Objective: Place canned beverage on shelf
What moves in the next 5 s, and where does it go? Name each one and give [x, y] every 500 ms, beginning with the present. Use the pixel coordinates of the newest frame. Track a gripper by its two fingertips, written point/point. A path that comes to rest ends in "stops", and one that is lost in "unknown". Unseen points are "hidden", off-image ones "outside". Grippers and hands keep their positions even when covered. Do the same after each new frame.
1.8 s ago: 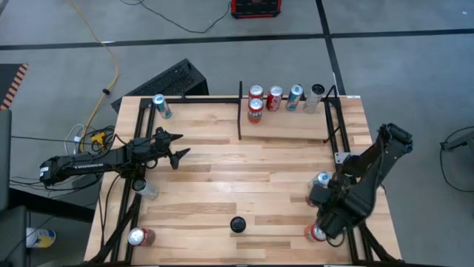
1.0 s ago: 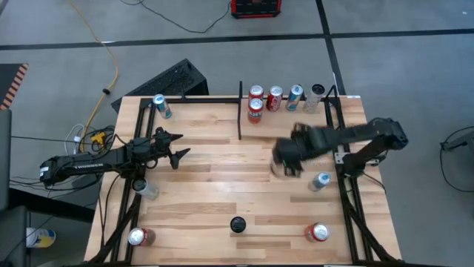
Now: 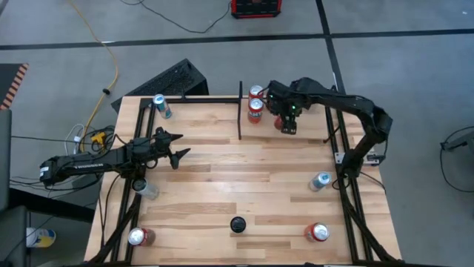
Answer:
red cola can: [281, 120] [284, 120] [287, 120] [289, 120] [289, 119] [289, 119] [288, 119] [285, 118] [279, 115] [275, 113] [274, 112]
robot's right gripper: [288, 124]/[291, 110] [288, 123]/[294, 110] [287, 122]/[296, 110] [286, 121]/[295, 109] [292, 116]/[302, 103] [302, 122]/[309, 116] [302, 118]/[302, 118] [293, 118]/[293, 118] [285, 122]/[285, 122] [281, 116]/[281, 116] [279, 114]/[279, 114]

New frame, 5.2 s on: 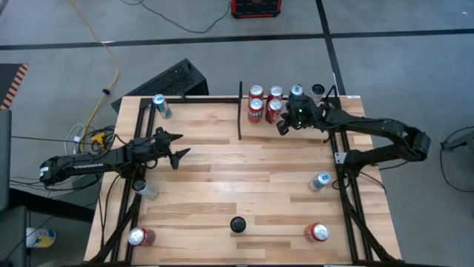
slim blue and silver can: [319, 182] [319, 182] [319, 182] [319, 182] [319, 182] hidden hidden hidden hidden hidden [293, 139]
robot's right gripper: [280, 115]/[281, 115] [290, 136]/[290, 136] [314, 172]/[315, 172] [328, 182]/[328, 182] [326, 178]/[328, 177] [320, 180]/[331, 174] [317, 179]/[335, 170] [314, 184]/[331, 175] [318, 182]/[329, 176] [308, 174]/[318, 167] [296, 141]/[305, 132]

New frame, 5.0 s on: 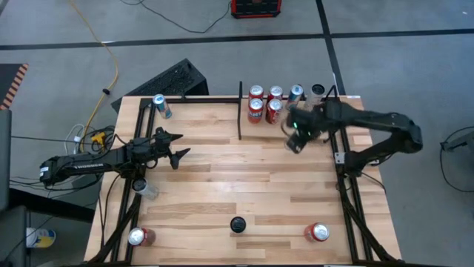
slim blue and silver can: [293, 139] hidden [293, 112] stops
robot's right gripper: [296, 141]/[305, 132] [290, 122]/[297, 113] [293, 113]/[301, 105] [292, 111]/[300, 103] [293, 110]/[301, 102] [293, 111]/[301, 103] [292, 111]/[300, 103] [292, 111]/[300, 103] [291, 111]/[301, 103] [293, 113]/[305, 103] [291, 111]/[302, 99]

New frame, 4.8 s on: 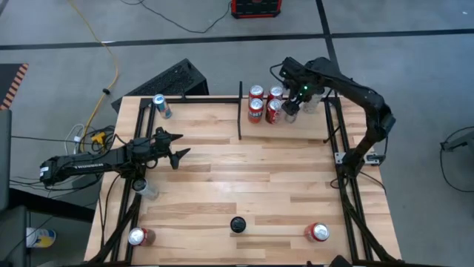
clear can with black lid: [238, 224] [238, 224] [238, 224] [238, 224] [238, 224] [238, 224] [238, 224] [238, 224] [258, 202] [298, 154] [308, 131]
robot's right gripper: [293, 110]/[304, 98] [286, 130]/[294, 114] [273, 196]/[271, 173] [241, 235]/[238, 212] [230, 236]/[231, 214] [232, 233]/[235, 213] [237, 233]/[239, 213] [237, 233]/[238, 217] [256, 207]/[260, 191] [294, 154]/[304, 143] [306, 125]/[318, 118]

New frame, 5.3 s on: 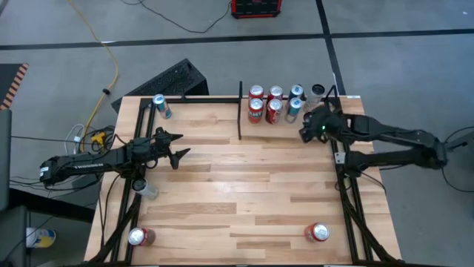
clear can with black lid: [308, 123] [310, 121] [311, 119] [312, 118] [311, 118] [311, 117] [312, 117] stops
robot's right gripper: [304, 122]/[315, 116] [309, 115]/[319, 110] [307, 115]/[322, 107] [308, 107]/[324, 104] [304, 109]/[322, 108] [304, 112]/[320, 111] [309, 112]/[322, 111] [310, 109]/[322, 106] [310, 110]/[322, 106] [310, 112]/[325, 107] [309, 107]/[325, 101]

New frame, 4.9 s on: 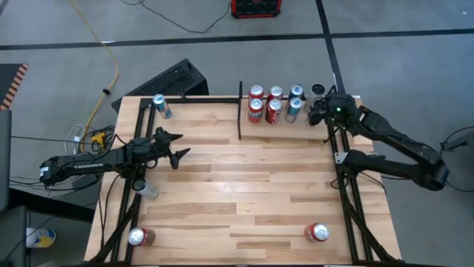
robot's right gripper: [309, 107]/[325, 101] [301, 137]/[312, 129] [315, 138]/[317, 137] [314, 130]/[314, 130] [314, 123]/[314, 123] [315, 121]/[316, 121] [315, 118]/[315, 118] [316, 117]/[316, 117] [314, 121]/[314, 121] [283, 143]/[283, 143] [259, 168]/[259, 167]

